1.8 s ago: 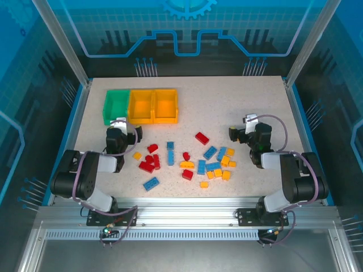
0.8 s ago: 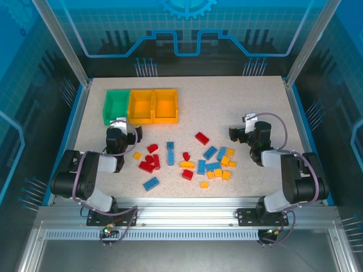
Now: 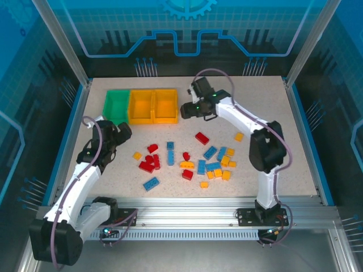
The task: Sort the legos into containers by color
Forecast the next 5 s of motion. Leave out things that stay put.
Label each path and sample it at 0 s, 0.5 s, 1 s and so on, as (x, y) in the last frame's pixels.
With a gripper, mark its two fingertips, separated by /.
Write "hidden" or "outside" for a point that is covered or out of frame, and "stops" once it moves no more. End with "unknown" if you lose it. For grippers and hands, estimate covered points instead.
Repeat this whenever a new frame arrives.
green and yellow three-bin tray: (141, 107) (141, 107) (142, 107) (156, 109) (175, 112) (181, 113) stops
robot's left gripper: (106, 138)/(124, 127) (106, 151)/(123, 139) (106, 156)/(123, 144) (106, 157)/(123, 145) (119, 160)/(137, 151) (133, 152)/(151, 145) (142, 147)/(160, 143) (143, 147)/(160, 146) (146, 146)/(160, 147) (148, 146)/(157, 147) (150, 146)/(155, 147)
robot's right gripper: (185, 113)/(198, 111) (172, 115)/(185, 114) (174, 113)/(180, 113) (191, 114)/(195, 113) (211, 116)/(215, 116) (213, 117)/(226, 118) (229, 113)/(244, 116) (239, 120)/(253, 124) stops

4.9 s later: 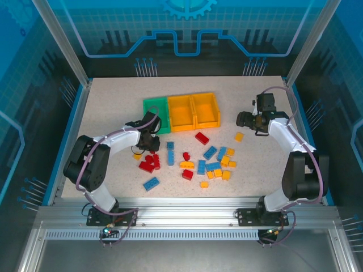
short red brick: (153, 149) hidden hidden (154, 122) hidden (157, 110) (157, 110) hidden hidden hidden (157, 110)
long red brick: (202, 138) (202, 138) hidden hidden hidden (173, 118) (159, 117) (155, 122) stops
long red studded brick: (157, 162) (157, 162) (157, 162) (157, 162) (157, 162) (157, 162) (157, 162) (157, 162) (158, 158) (161, 154) (162, 151)
robot's left gripper: (150, 147)/(155, 147) (151, 140)/(155, 140) (150, 120)/(155, 119) (150, 120)/(157, 119) (145, 121)/(162, 115) (132, 141)/(151, 134) (131, 148)/(150, 140) (144, 158)/(161, 152) (152, 166)/(164, 162) (156, 164)/(162, 162) (161, 148)/(166, 147)
robot's right gripper: (241, 121)/(256, 125) (220, 128)/(235, 126) (203, 142)/(215, 135) (200, 144)/(210, 137) (202, 142)/(206, 139) (172, 122)/(176, 120) (158, 120)/(162, 120) (153, 118)/(164, 120) (180, 118)/(193, 120) (220, 127)/(234, 131) (229, 143)/(244, 146)

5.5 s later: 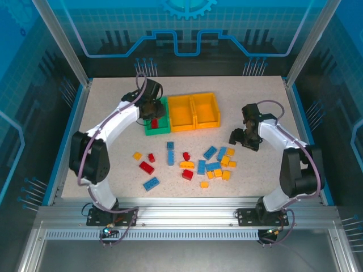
small yellow brick: hidden hidden (239, 137) hidden hidden (207, 118) stops
robot's left gripper: (156, 115)/(160, 113) (151, 115)/(160, 113) (148, 116)/(161, 113) (140, 138)/(154, 134) (132, 155)/(147, 148) (131, 161)/(144, 153) (132, 162)/(141, 157) (134, 160)/(139, 157) (165, 116)/(171, 114) (197, 109)/(201, 109) (199, 110)/(209, 110)
robot's right gripper: (233, 143)/(247, 147) (231, 138)/(244, 142) (235, 138)/(239, 139) (221, 118)/(225, 119) (206, 111)/(210, 112) (201, 113)/(212, 114) (205, 109)/(219, 111) (218, 121)/(232, 124) (225, 129)/(239, 133) (223, 129)/(235, 133) (224, 134)/(236, 137)

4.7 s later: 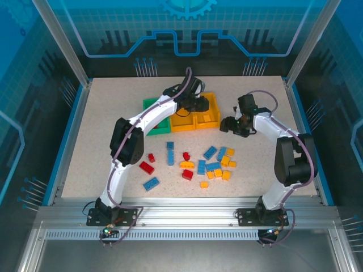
small red brick: (151, 158) (151, 158) (151, 158) (151, 158) (151, 158) (151, 158) (151, 158) (152, 158) (153, 157) (157, 148) (154, 117)
long blue brick: (221, 154) (221, 154) (221, 154) (220, 151) (214, 138) (192, 113) (181, 112) (176, 112) stops
robot's left gripper: (201, 107)/(206, 107) (198, 110)/(211, 110) (185, 111)/(203, 110) (164, 121)/(183, 119) (155, 127)/(174, 124) (145, 141)/(164, 138) (138, 152)/(157, 148) (141, 156)/(156, 152) (149, 157)/(156, 155) (153, 150)/(158, 149) (150, 116)/(155, 114)
robot's right gripper: (223, 129)/(235, 133) (223, 138)/(236, 142) (220, 149)/(230, 152) (219, 151)/(226, 153) (219, 146)/(223, 147) (194, 111)/(197, 113) (180, 107)/(187, 110) (176, 107)/(188, 111) (207, 113)/(222, 117) (228, 136)/(243, 140) (225, 155)/(239, 158)

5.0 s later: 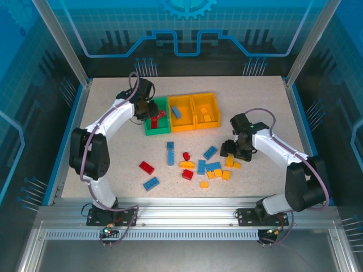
small red brick: (154, 117) (159, 123) (161, 125) stops
tall yellow brick: (229, 162) (229, 162) (220, 142) (211, 122) (204, 109) (200, 114) stops
long blue brick: (151, 184) (151, 184) (151, 184) (151, 184) (151, 184) (151, 184) (151, 184) (152, 184) (156, 184) (168, 162) (184, 122)
robot's left gripper: (150, 116)/(155, 114) (151, 118)/(159, 114) (143, 119)/(160, 112) (133, 144)/(151, 136) (137, 169)/(157, 164) (139, 180)/(159, 177) (142, 181)/(162, 182) (146, 182)/(163, 186) (153, 182)/(160, 184) (165, 168)/(171, 169) (183, 118)/(188, 117)
robot's right gripper: (225, 155)/(239, 158) (224, 161)/(235, 162) (224, 157)/(230, 157) (208, 122)/(213, 124) (203, 105)/(208, 107) (201, 105)/(209, 109) (200, 105)/(209, 109) (201, 107)/(210, 111) (204, 106)/(213, 111) (207, 106)/(216, 110) (214, 124)/(224, 127)

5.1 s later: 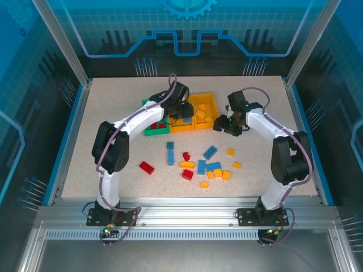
long red brick: (147, 168) (147, 168) (147, 168) (147, 168) (147, 168) (147, 168) (147, 168) (147, 168) (147, 166) (150, 149) (154, 122)
long blue brick: (187, 115) (181, 117) (178, 120) stops
long blue brick: (210, 152) (210, 152) (210, 152) (209, 151) (208, 147) (197, 132) (187, 117) (182, 111) stops
robot's left gripper: (184, 114)/(190, 113) (177, 110)/(188, 108) (167, 109)/(186, 106) (151, 129)/(170, 127) (137, 137)/(156, 133) (133, 149)/(152, 144) (130, 167)/(148, 158) (134, 175)/(150, 162) (143, 172)/(150, 166) (146, 150)/(151, 146) (151, 115)/(157, 113)
robot's right gripper: (216, 129)/(226, 132) (219, 142)/(230, 146) (209, 148)/(221, 153) (204, 149)/(215, 153) (205, 144)/(210, 146) (186, 106)/(190, 108) (179, 107)/(186, 110) (175, 106)/(187, 110) (197, 110)/(211, 114) (224, 132)/(238, 136) (223, 146)/(237, 149)

